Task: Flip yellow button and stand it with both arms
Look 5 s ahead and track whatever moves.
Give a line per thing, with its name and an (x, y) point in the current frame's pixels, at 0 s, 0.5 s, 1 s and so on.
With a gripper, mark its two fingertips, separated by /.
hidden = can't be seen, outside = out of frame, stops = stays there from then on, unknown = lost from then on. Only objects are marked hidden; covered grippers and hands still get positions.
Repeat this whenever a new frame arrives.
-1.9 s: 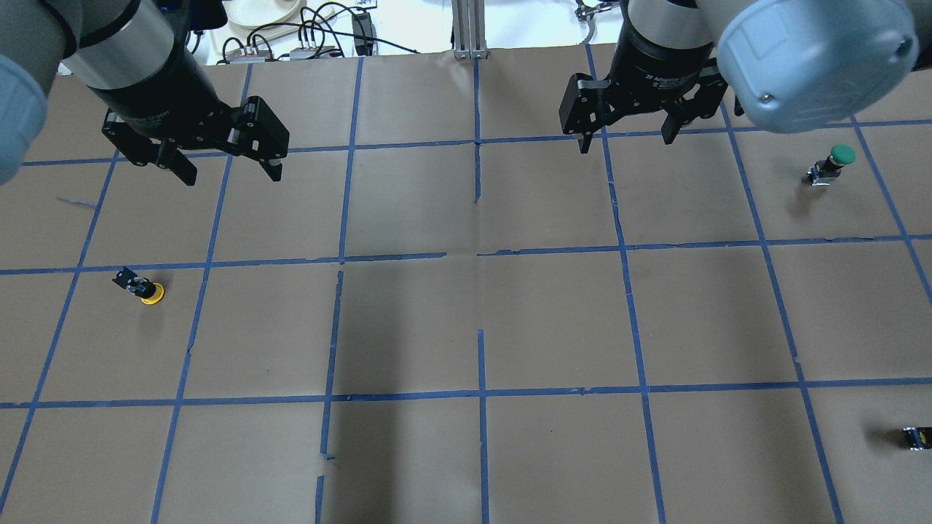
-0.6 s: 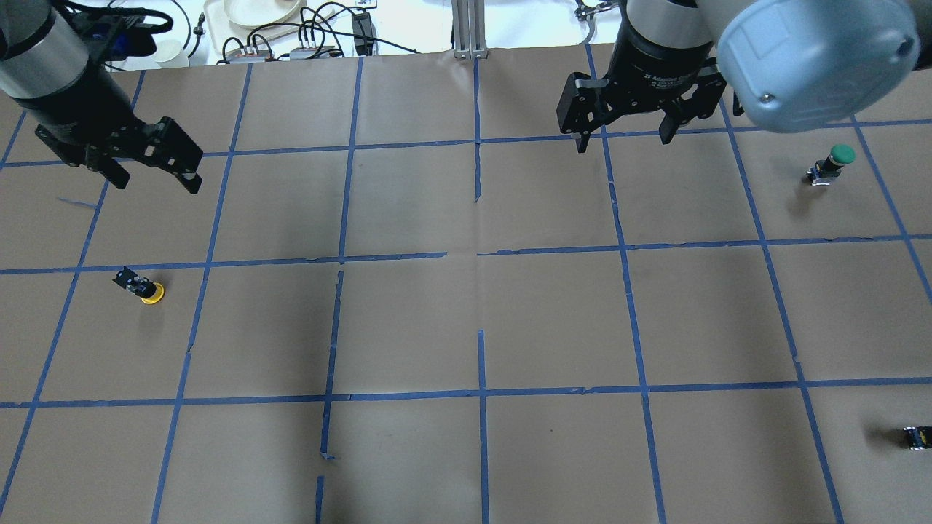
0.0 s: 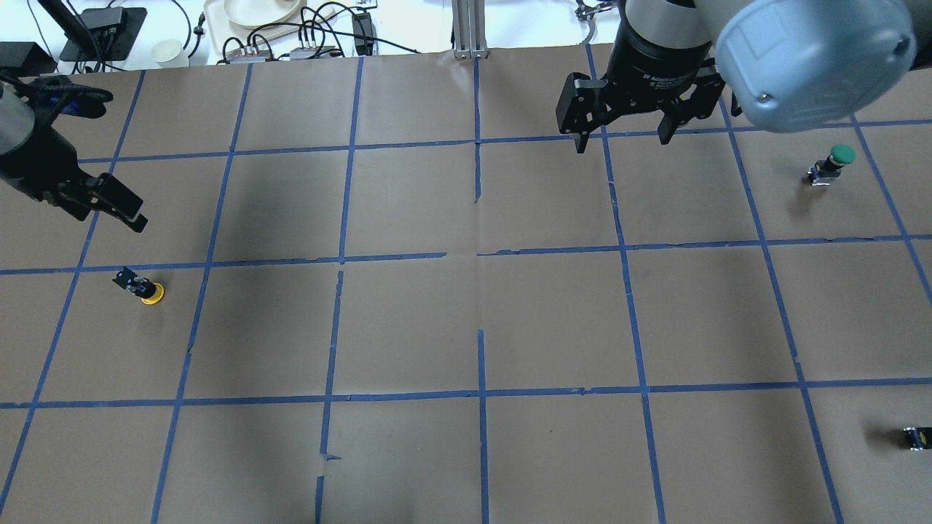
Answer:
yellow push button: (140, 287) (140, 287) (140, 287) (140, 287) (140, 287) (153, 270) (202, 241) (274, 216) (413, 174) (450, 148) (485, 129)
robot's left gripper: (86, 215)/(141, 225) (91, 256)/(135, 272) (114, 259)/(150, 280) (120, 265)/(154, 287) (123, 271)/(147, 287) (137, 264)/(152, 273) (182, 228)/(196, 230) (296, 211)/(307, 203) (398, 178)/(406, 163) (440, 155)/(443, 134) (482, 135)/(483, 111)
robot's right gripper: (582, 146)/(658, 139) (582, 145)/(659, 139) (583, 145)/(660, 139) (583, 146)/(660, 139) (583, 146)/(660, 139) (583, 148)/(659, 141) (586, 148)/(664, 141) (586, 148)/(663, 141) (588, 140)/(665, 136) (609, 84)/(669, 119) (582, 28)/(607, 103)

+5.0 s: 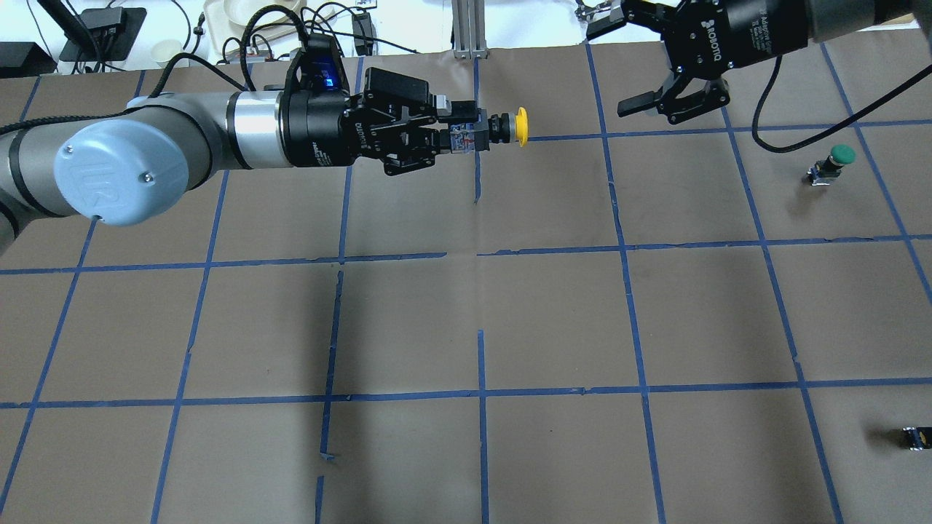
yellow push button: (484, 130) (510, 116) (522, 108) (524, 104) (525, 102) (548, 92) (586, 75) (624, 58) (673, 115) (716, 233) (769, 261)
robot's left gripper: (480, 136)/(481, 112) (508, 128)/(508, 103) (516, 114)/(516, 88) (517, 111)/(516, 86) (517, 109)/(517, 84) (518, 109)/(518, 84) (507, 122)/(506, 61) (444, 146)/(460, 92) (358, 151)/(400, 121) (265, 149)/(328, 141) (222, 152)/(293, 152)
robot's right gripper: (583, 30)/(609, 104) (573, 12)/(587, 95) (546, 63)/(563, 142) (546, 56)/(562, 138) (541, 72)/(550, 117) (540, 76)/(548, 112) (546, 70)/(553, 106) (632, 29)/(637, 65) (681, 89)/(699, 106) (705, 216)/(724, 208) (760, 259)/(769, 237)

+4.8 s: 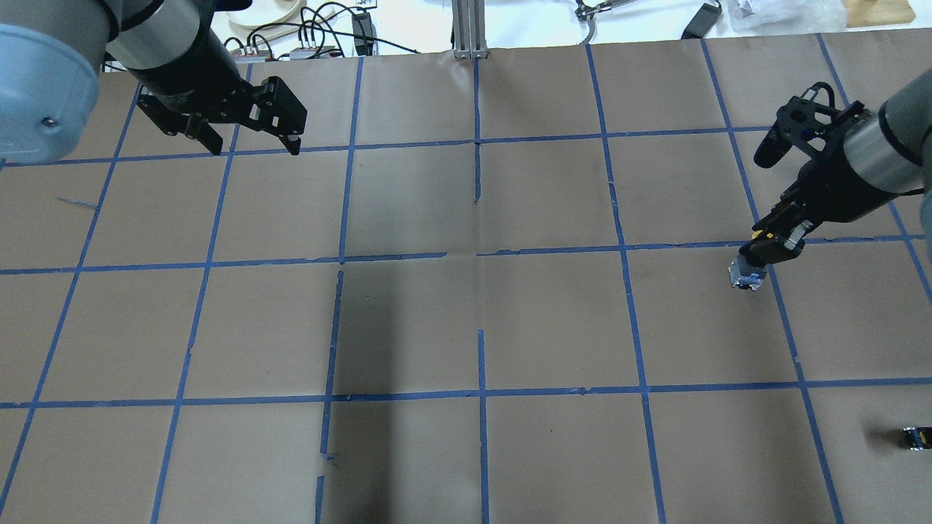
yellow push button: (751, 262) (805, 259) (844, 248) (869, 235) (885, 249) (885, 279) (882, 297) (881, 302) stops
robot's right gripper: (742, 253)/(754, 233) (800, 263)/(801, 238) (849, 253)/(837, 229) (872, 240)/(852, 220) (899, 268)/(873, 252) (896, 300)/(870, 285) (894, 306)/(869, 292) (899, 313)/(861, 290) (923, 304)/(867, 262) (907, 239)/(859, 185) (776, 157)/(747, 106)

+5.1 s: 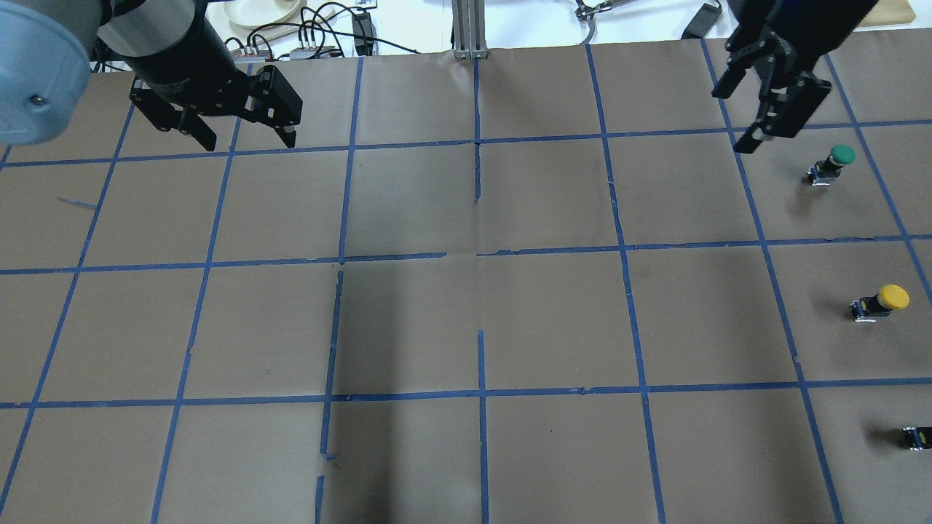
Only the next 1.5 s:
robot's left gripper: (218, 145)/(290, 141) (210, 160)/(284, 158) stops
robot's right gripper: (745, 151)/(723, 100) (637, 149)/(650, 100) (613, 155)/(661, 113) (617, 126)/(695, 105)

